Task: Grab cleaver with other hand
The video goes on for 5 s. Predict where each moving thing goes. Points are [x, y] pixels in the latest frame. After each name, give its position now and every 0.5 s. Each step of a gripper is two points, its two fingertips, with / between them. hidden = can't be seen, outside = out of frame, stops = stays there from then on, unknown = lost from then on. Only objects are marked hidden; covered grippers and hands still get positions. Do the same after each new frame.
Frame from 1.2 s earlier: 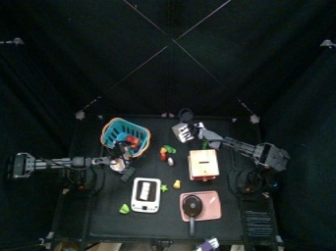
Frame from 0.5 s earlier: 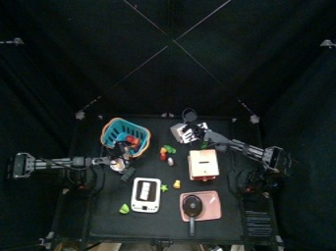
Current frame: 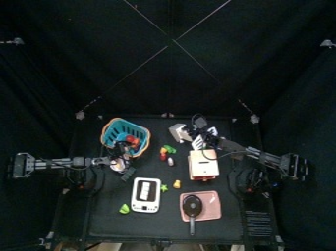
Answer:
toy cleaver with pink blade: [187, 137] [185, 144] [178, 154] [171, 164] [166, 169] [164, 170] [164, 170] [164, 170] [163, 170] stops
robot's left gripper: [136, 145]/[140, 157] [137, 151]/[141, 162] [139, 156]/[142, 169] [141, 164]/[142, 176] [146, 164]/[147, 177] [150, 165]/[150, 178] [152, 170]/[152, 182] [144, 174]/[141, 186] [141, 163]/[140, 174] [137, 161]/[138, 175] [143, 162]/[141, 176]
robot's right gripper: [190, 138]/[194, 135] [195, 147]/[197, 144] [189, 158]/[191, 154] [184, 167]/[184, 162] [179, 171]/[179, 166] [176, 172]/[176, 168] [176, 172]/[176, 168] [176, 172]/[176, 168] [176, 172]/[176, 167] stops

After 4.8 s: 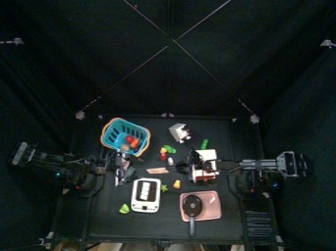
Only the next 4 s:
toy cleaver with pink blade: [161, 170] [160, 171] [159, 172] [159, 172] [159, 172] [159, 170] [158, 169] [156, 172] [154, 176]
robot's left gripper: [142, 162]/[141, 177] [142, 161]/[140, 174] [144, 163]/[142, 177] [144, 163]/[143, 175] [146, 166]/[144, 177] [147, 167]/[146, 176] [147, 168]/[146, 173] [146, 170]/[146, 172] [144, 174]/[144, 175]
robot's right gripper: [174, 172]/[174, 167] [174, 173]/[173, 168] [173, 173]/[173, 169] [173, 173]/[173, 168] [173, 171]/[173, 166] [173, 171]/[172, 166] [172, 171]/[172, 166] [172, 171]/[171, 168] [169, 177]/[169, 175]

